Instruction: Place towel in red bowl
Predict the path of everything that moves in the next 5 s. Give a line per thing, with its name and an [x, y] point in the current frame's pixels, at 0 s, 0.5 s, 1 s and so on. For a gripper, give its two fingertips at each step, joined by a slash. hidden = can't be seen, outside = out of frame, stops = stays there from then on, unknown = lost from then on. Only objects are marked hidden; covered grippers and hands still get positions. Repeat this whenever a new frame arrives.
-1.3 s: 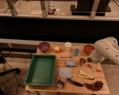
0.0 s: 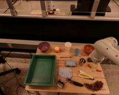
robot's right gripper: [93, 70]/[90, 56] [93, 70]/[90, 56] [93, 70]/[90, 56] [93, 70]/[90, 56] [93, 70]/[90, 56] [89, 72]/[86, 59] [86, 75]/[82, 61] [82, 77]/[78, 63] [79, 78]/[75, 65] [76, 79]/[73, 66] [74, 80]/[71, 67]

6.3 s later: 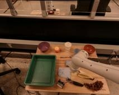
robot's right gripper: [72, 77]/[68, 65] [71, 77]/[67, 64] [69, 77]/[66, 65] [69, 77]/[66, 65] [68, 76]/[64, 64] [68, 76]/[64, 64] [69, 76]/[66, 64] [69, 76]/[66, 66] [69, 77]/[66, 67] [68, 75]/[65, 69] [67, 73]/[66, 71]

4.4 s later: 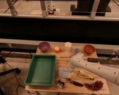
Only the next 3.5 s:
light blue square towel: [65, 73] [64, 74] [64, 73] [64, 71] [65, 69] [66, 67] [67, 65] [68, 64]
robot's right gripper: [68, 76]/[65, 69] [67, 74]/[66, 70] [67, 72]/[67, 71] [68, 70]/[68, 68] [69, 68]/[68, 67] [71, 67]/[71, 65] [72, 65]/[72, 64] [72, 62]/[72, 61]

